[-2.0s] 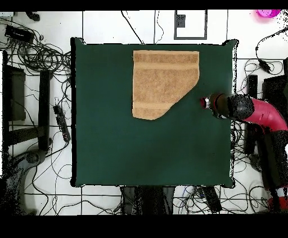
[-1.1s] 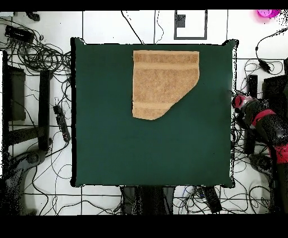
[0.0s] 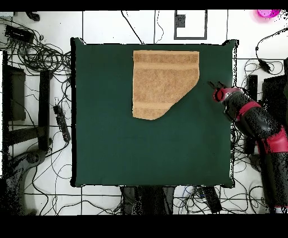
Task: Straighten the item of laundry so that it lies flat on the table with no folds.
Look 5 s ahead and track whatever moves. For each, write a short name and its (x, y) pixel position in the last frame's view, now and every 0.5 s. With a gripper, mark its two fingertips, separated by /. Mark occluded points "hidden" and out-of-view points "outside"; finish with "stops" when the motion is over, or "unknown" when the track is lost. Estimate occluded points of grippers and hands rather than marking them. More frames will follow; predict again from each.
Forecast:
gripper: (212, 82)/(219, 81) (208, 80)/(215, 79) (207, 80)/(214, 79) (205, 81)/(213, 81) (205, 85)/(212, 84) (202, 85)/(208, 85) (194, 88)/(200, 88) (187, 90)/(192, 90) (183, 90)/(188, 90) stops

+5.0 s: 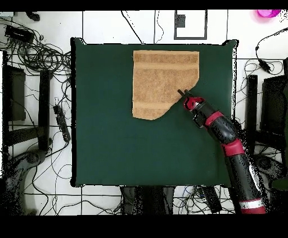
tan towel: (163, 82) (163, 82) (163, 82) (163, 82) (163, 82) (164, 83) (164, 83) (164, 83) (168, 87) (177, 96) (194, 113)
gripper: (181, 90)/(186, 90) (182, 91)/(188, 90) (180, 92)/(187, 91) (181, 92)/(188, 92) (182, 91)/(188, 90) (186, 91)/(186, 91) (185, 91)/(185, 91) (185, 91)/(185, 91) (187, 91)/(187, 91) (199, 102)/(199, 102) (219, 124)/(219, 124)

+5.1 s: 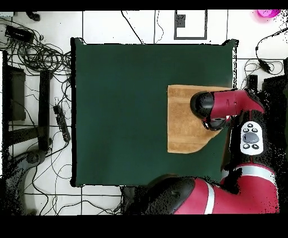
tan towel: (198, 116) (208, 126) (213, 131) (213, 134) stops
gripper: (221, 126)/(221, 126) (233, 134)/(233, 134) (237, 141)/(237, 141) (236, 146)/(236, 146) (232, 152)/(241, 149) (231, 153)/(240, 150) (232, 150)/(241, 147) (245, 141)/(255, 138) (243, 125)/(254, 124) (238, 117)/(248, 117) (229, 112)/(239, 112)

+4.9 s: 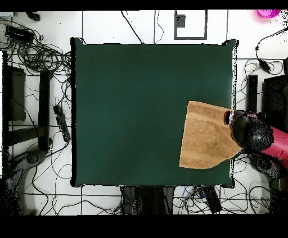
gripper: (231, 113)/(241, 113) (224, 110)/(234, 111) (213, 109)/(219, 109) (205, 111)/(205, 111) (208, 114)/(208, 114) (208, 118)/(208, 118) (212, 121)/(212, 121) (209, 121)/(209, 121) (200, 118)/(200, 118) (195, 119)/(195, 119) (194, 120)/(194, 120)

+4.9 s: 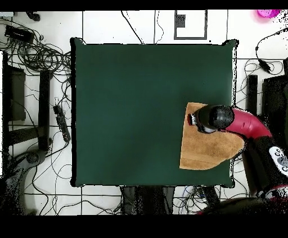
tan towel: (212, 136) (212, 136) (212, 136) (212, 136) (210, 131) (200, 119) (183, 105) (175, 98) (175, 98) (174, 97) (174, 96)
gripper: (194, 119)/(194, 119) (195, 119)/(195, 119) (195, 118)/(195, 118) (195, 117)/(195, 117) (194, 115)/(194, 115) (184, 97)/(184, 97) (154, 87)/(154, 87) (148, 82)/(148, 82) (148, 82)/(148, 82) (148, 80)/(148, 80) (148, 77)/(148, 77)

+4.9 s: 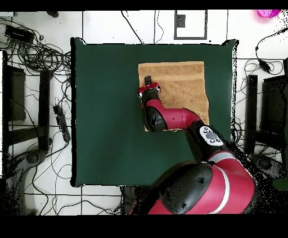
gripper: (148, 77)/(148, 77) (150, 75)/(150, 75) (152, 75)/(152, 75) (157, 84)/(157, 84) (161, 84)/(161, 84) (171, 94)/(171, 94) (171, 107)/(171, 107) (170, 108)/(170, 108) (166, 110)/(166, 110) (161, 116)/(161, 116) (159, 120)/(159, 120)

